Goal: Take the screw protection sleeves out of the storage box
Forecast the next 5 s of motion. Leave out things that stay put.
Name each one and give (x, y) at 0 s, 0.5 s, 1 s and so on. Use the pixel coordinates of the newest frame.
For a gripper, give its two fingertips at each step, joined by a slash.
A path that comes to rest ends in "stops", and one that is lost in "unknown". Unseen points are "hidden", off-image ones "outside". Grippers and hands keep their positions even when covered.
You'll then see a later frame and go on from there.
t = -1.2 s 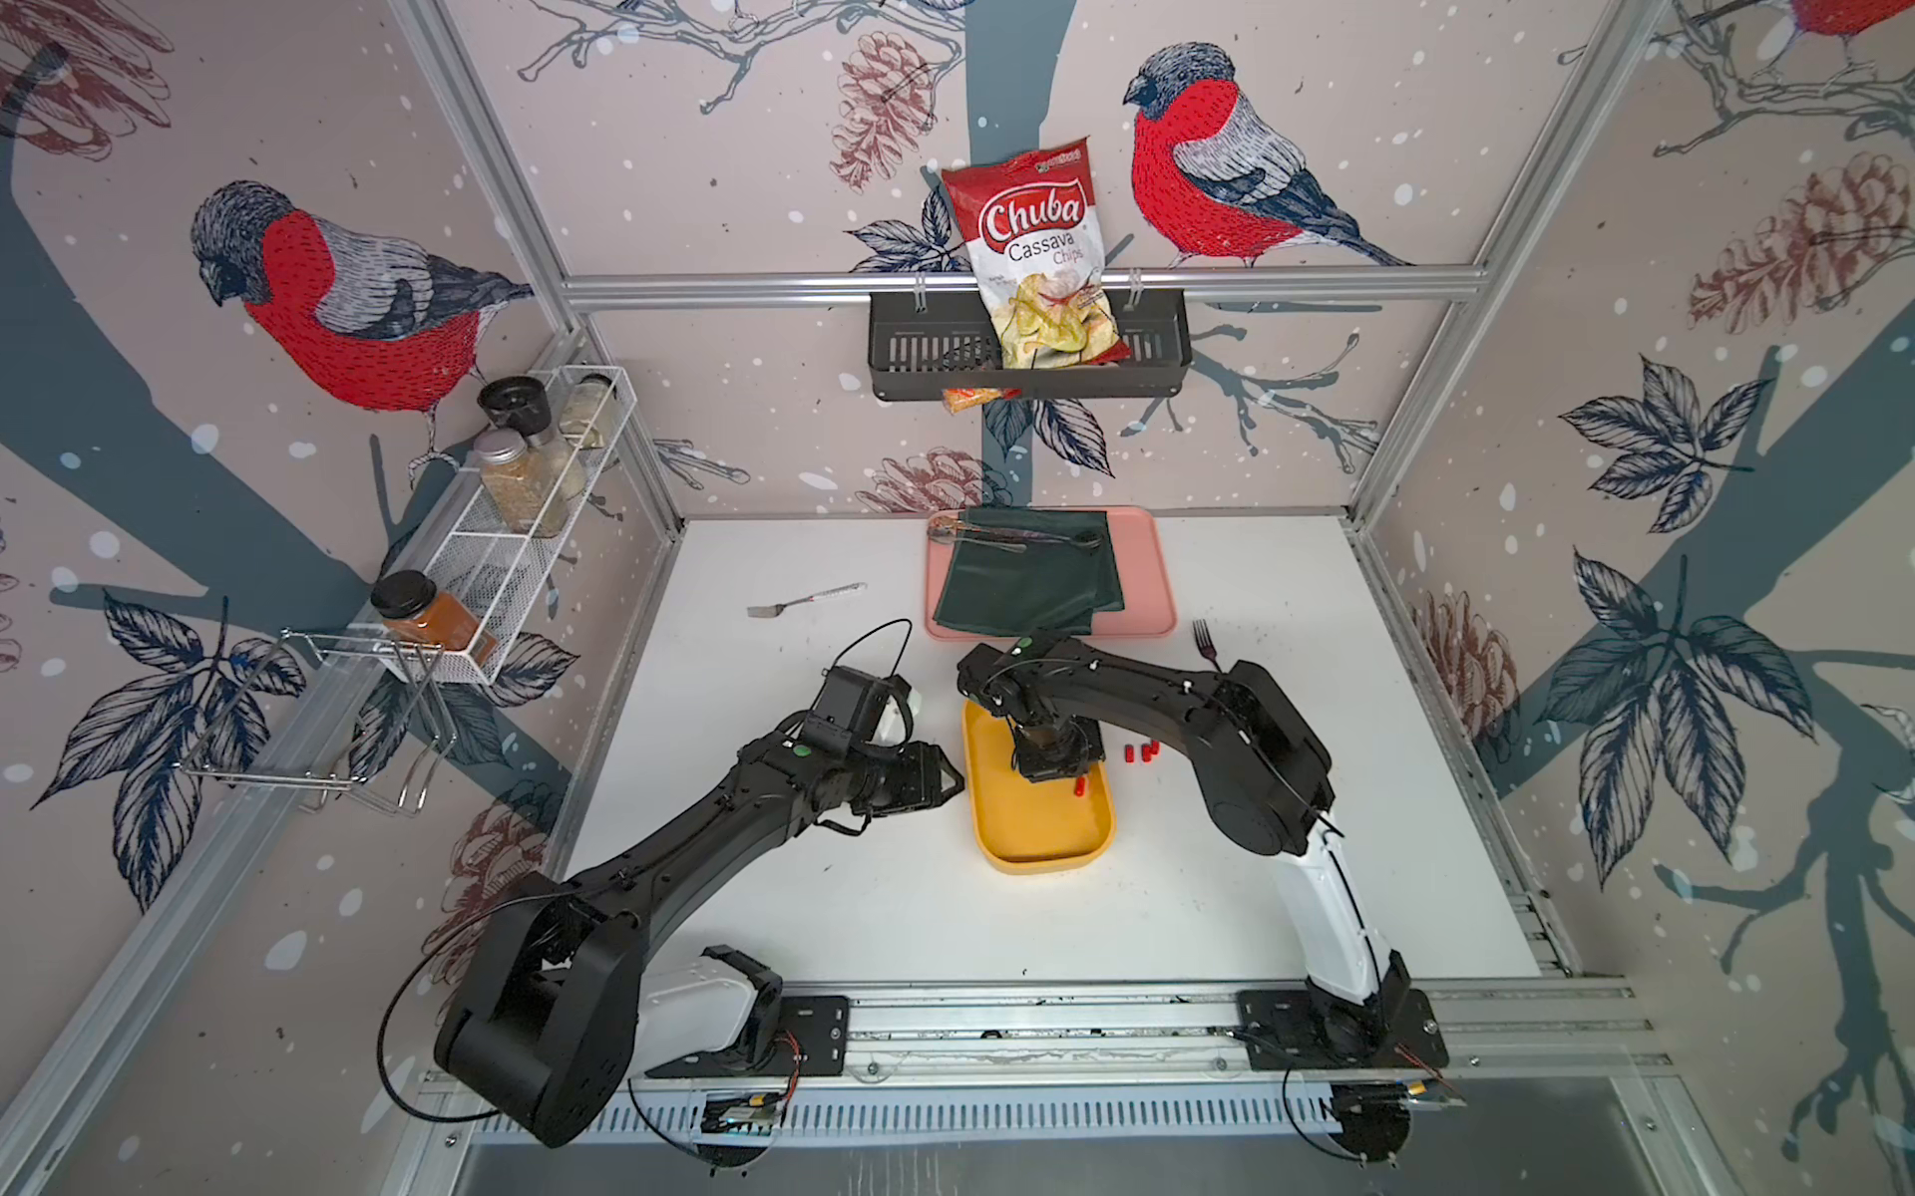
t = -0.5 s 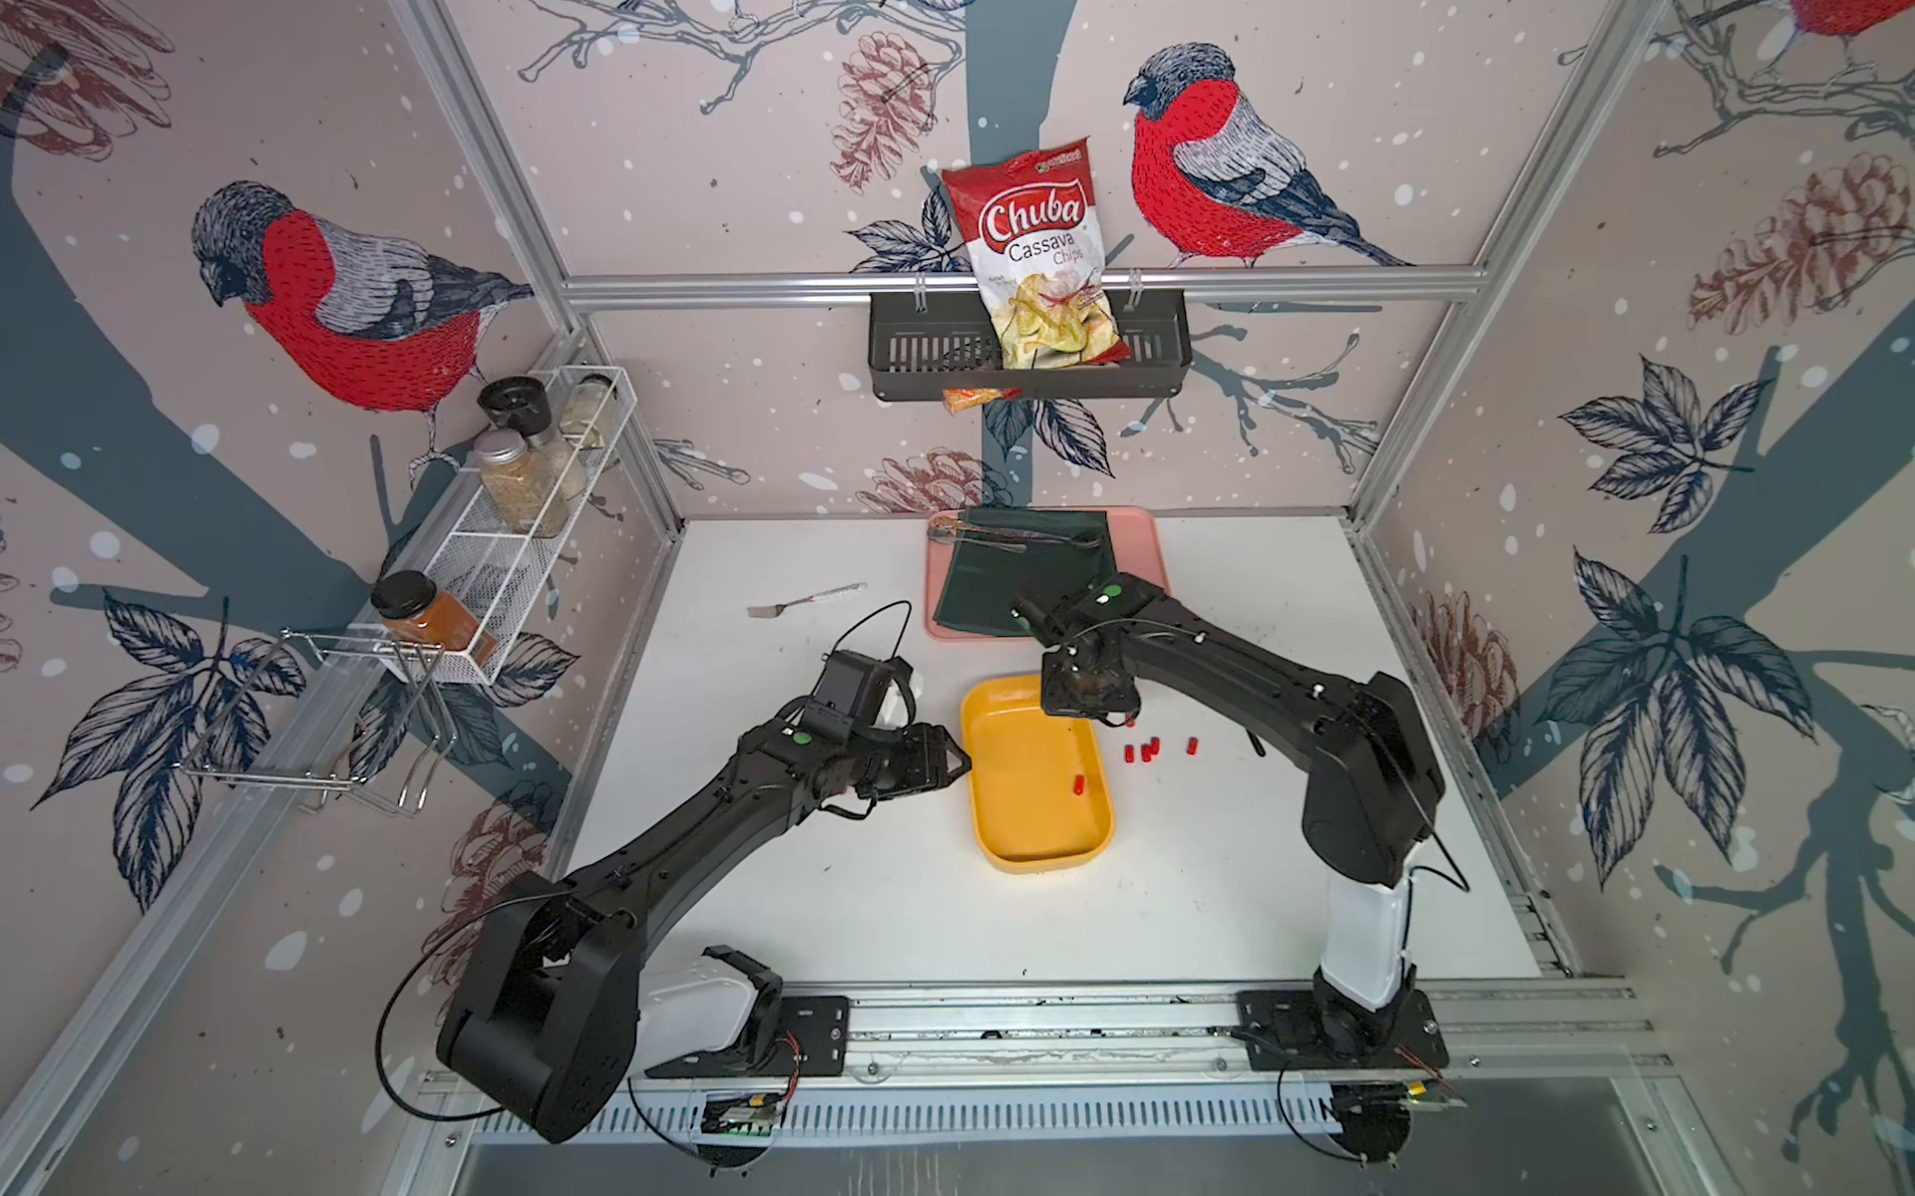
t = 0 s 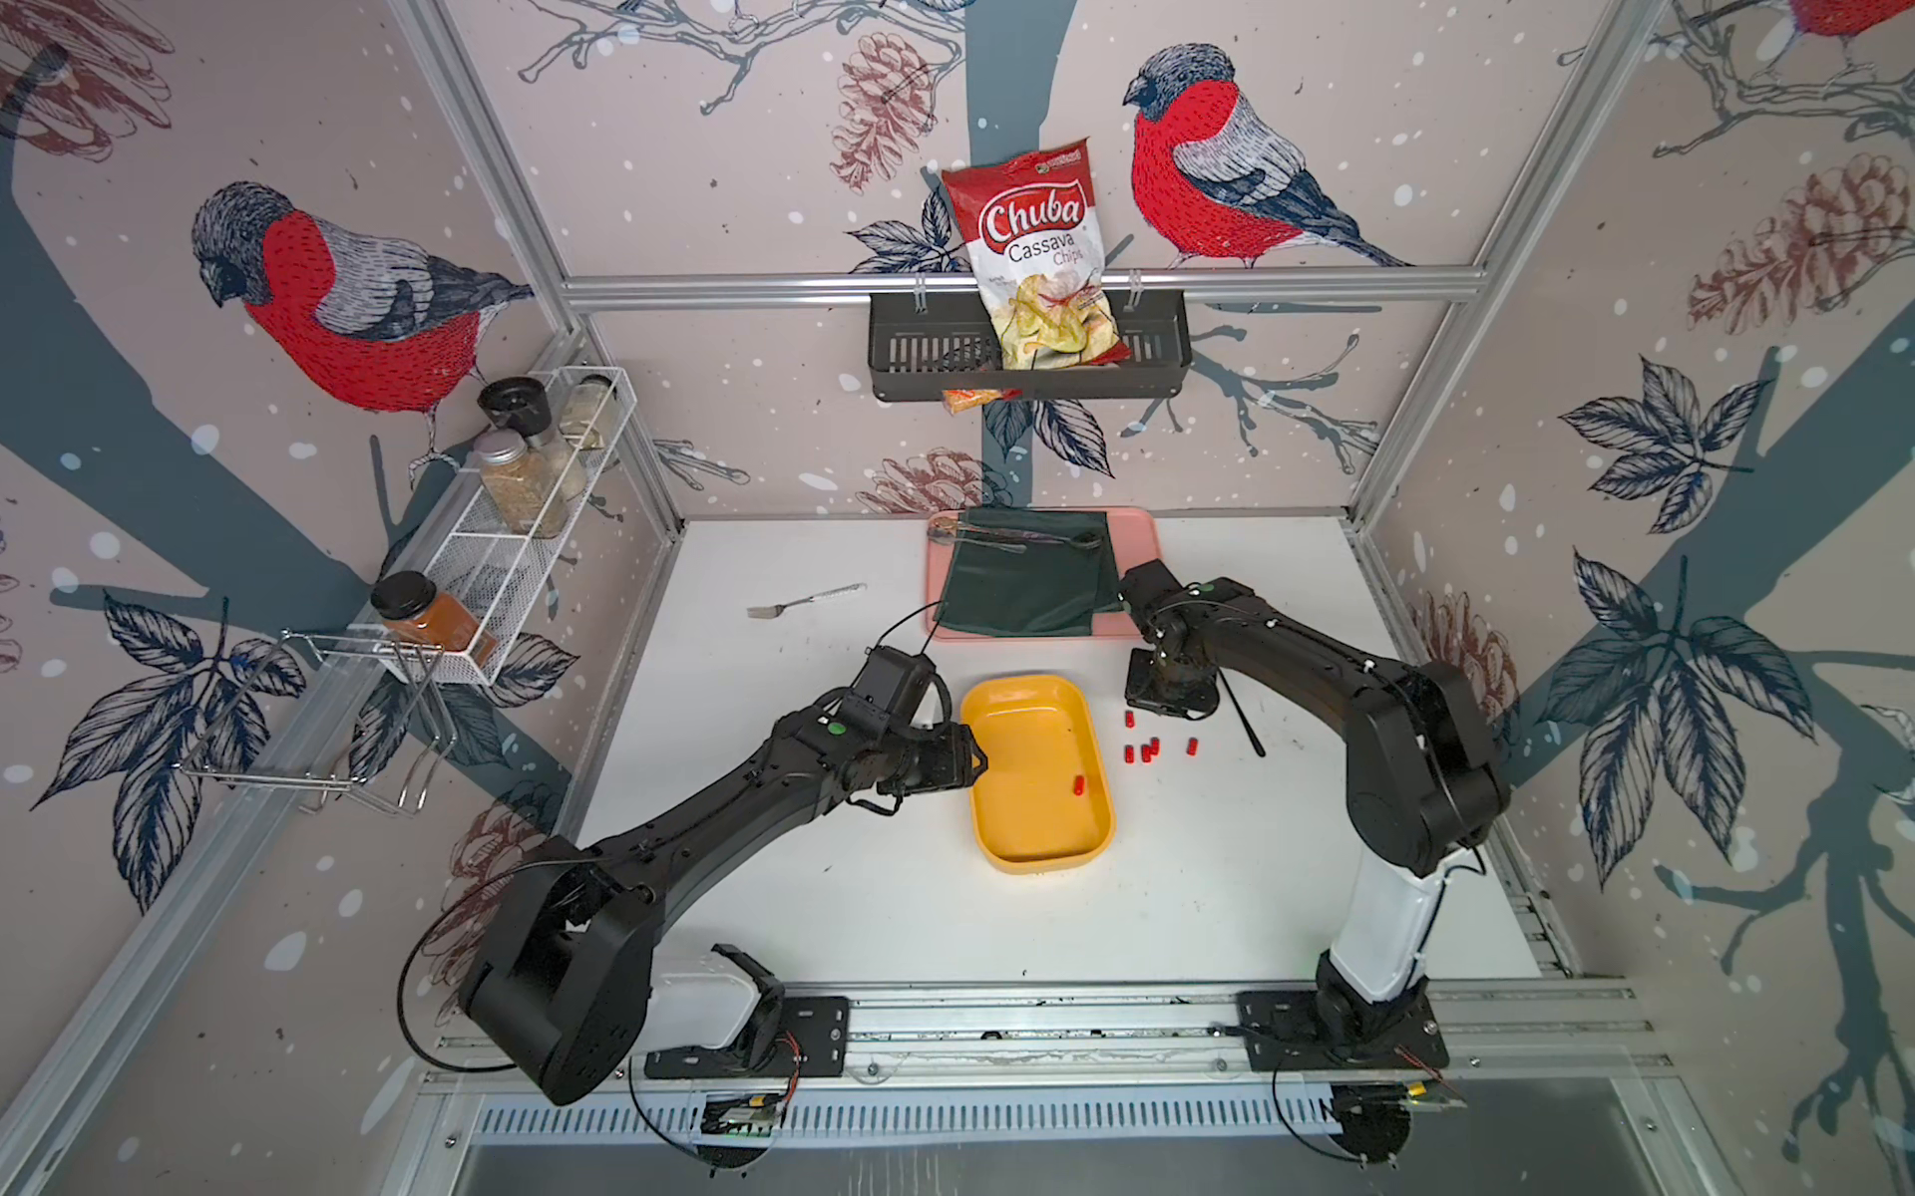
robot's right gripper: (1157, 709)/(1160, 709) (1140, 714)/(1143, 714) (1132, 707)/(1154, 710) (1072, 694)/(1097, 697) (1048, 775)/(1075, 777) (1063, 787)/(1089, 787) (1069, 793)/(1089, 792) (1077, 789)/(1081, 788) (1070, 735)/(1074, 735) (1185, 714)/(1189, 714) (1176, 714)/(1178, 714)

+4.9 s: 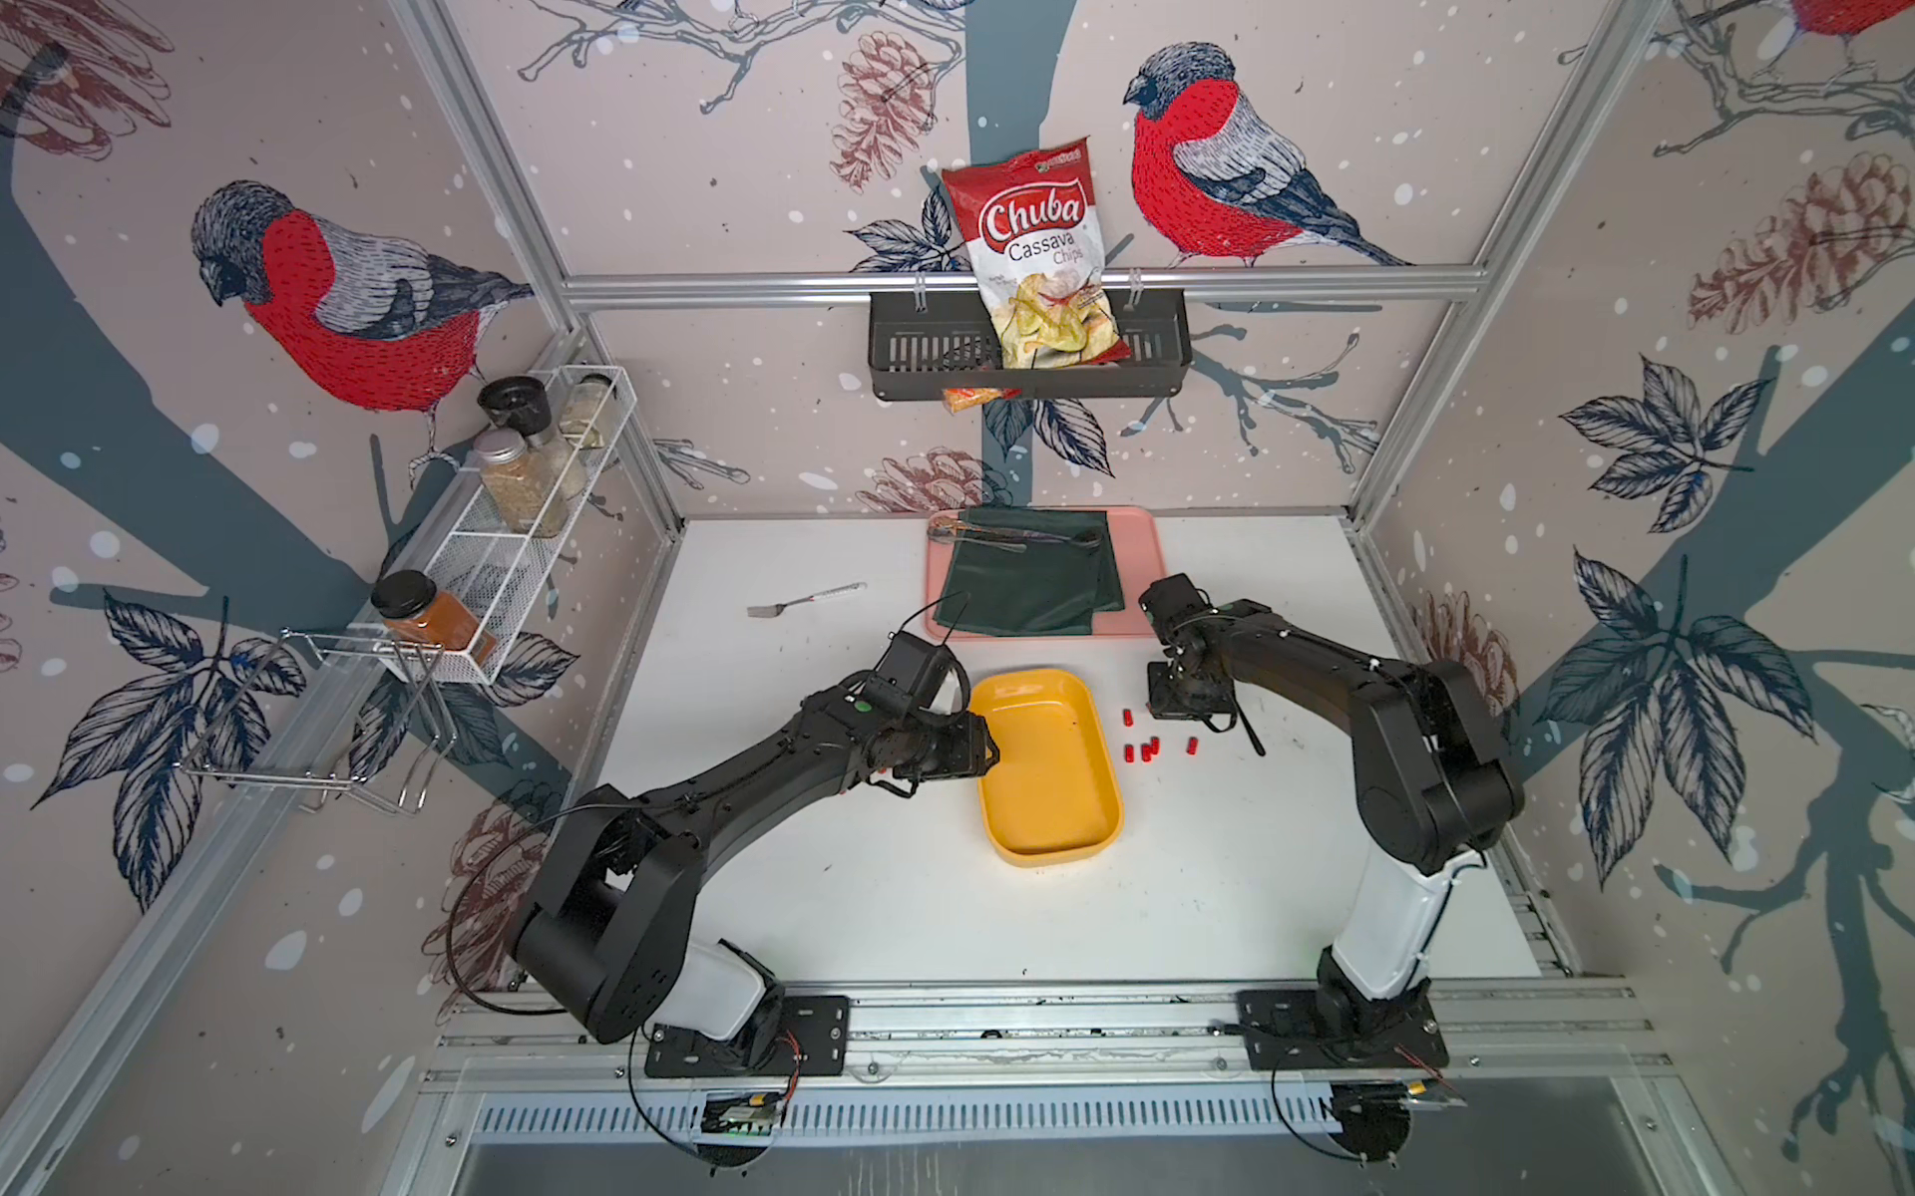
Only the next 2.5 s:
robot's left gripper: (960, 761)/(997, 756) (959, 752)/(996, 747) (953, 728)/(990, 721) (714, 649)/(790, 618) (682, 732)/(754, 701) (713, 690)/(785, 670)
robot's right gripper: (1179, 711)/(1182, 711) (1165, 715)/(1181, 715) (1173, 678)/(1196, 680) (1280, 651)/(1361, 680) (1331, 718)/(1404, 763) (1305, 669)/(1378, 700)

